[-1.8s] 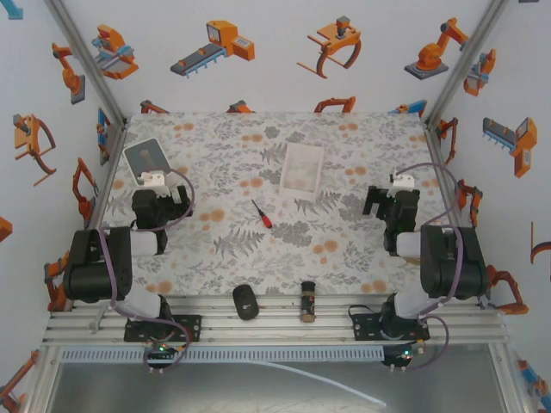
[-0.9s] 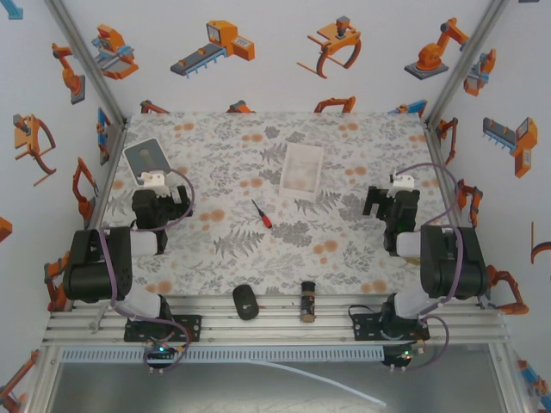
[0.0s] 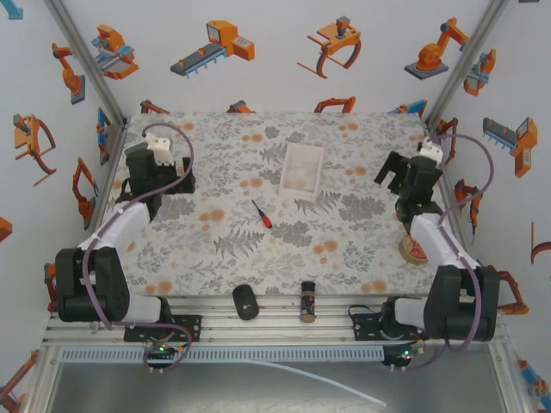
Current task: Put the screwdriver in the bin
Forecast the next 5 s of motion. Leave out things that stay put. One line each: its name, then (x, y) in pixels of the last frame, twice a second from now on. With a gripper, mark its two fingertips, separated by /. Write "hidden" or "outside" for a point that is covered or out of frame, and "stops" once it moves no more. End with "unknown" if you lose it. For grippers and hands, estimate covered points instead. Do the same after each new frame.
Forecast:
red-handled screwdriver: (263, 215) (263, 215) (263, 215) (263, 215) (263, 215) (263, 215) (263, 215) (263, 215) (263, 215) (264, 206) (283, 182)
left gripper: (186, 158)/(139, 161) (186, 151)/(134, 153) (186, 158)/(134, 159) (184, 159)/(133, 161) (185, 160)/(133, 161) (185, 160)/(133, 161) (185, 160)/(133, 161) (185, 160)/(133, 161) (183, 159)/(132, 160) (181, 157)/(130, 157) (181, 155)/(129, 156)
right gripper: (377, 182)/(418, 200) (318, 189)/(362, 194) (263, 214)/(292, 205) (259, 222)/(282, 213) (257, 229)/(278, 219) (257, 227)/(276, 219) (258, 227)/(274, 220) (260, 226)/(272, 221) (262, 223)/(269, 220) (263, 216)/(271, 213) (282, 192)/(291, 189)

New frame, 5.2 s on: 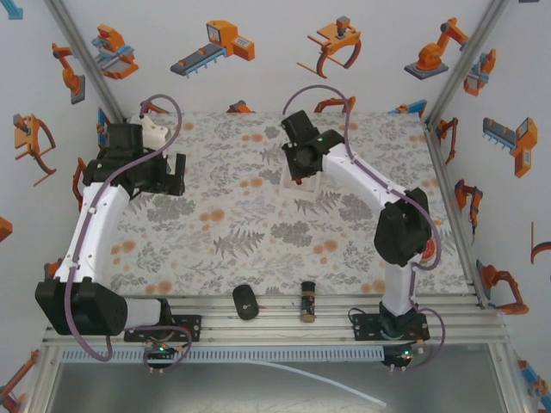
left gripper: (181, 154)/(129, 155) (192, 157)/(139, 155) (195, 157)/(142, 155) (197, 158)/(144, 157) (197, 159)/(144, 157) (197, 160)/(144, 158) (197, 160)/(144, 158) (197, 160)/(144, 158) (196, 161)/(143, 159) (195, 164)/(144, 165) (186, 178)/(143, 179)
right gripper: (294, 179)/(302, 176) (301, 173)/(310, 171) (299, 176)/(308, 174) (298, 177)/(306, 176) (295, 182)/(303, 180) (294, 182)/(303, 180) (292, 182)/(307, 179) (294, 173)/(315, 172) (303, 162)/(340, 162) (331, 187)/(376, 188) (368, 208)/(413, 218)

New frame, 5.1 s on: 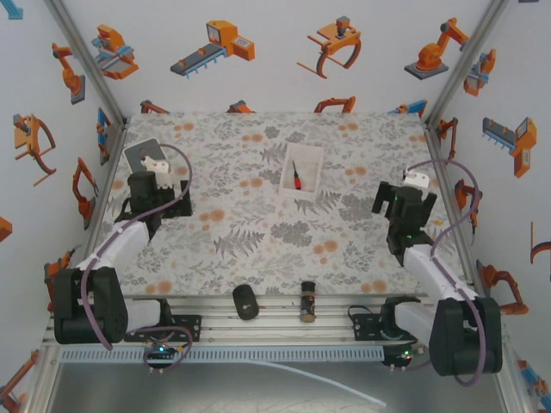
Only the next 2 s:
left gripper: (184, 181)/(142, 182) (166, 190)/(132, 198) (171, 189)/(136, 195) (176, 188)/(141, 192) (179, 187)/(144, 190)
right gripper: (375, 213)/(420, 224) (373, 213)/(416, 225) (370, 214)/(413, 224) (368, 215)/(410, 223) (367, 215)/(408, 222)

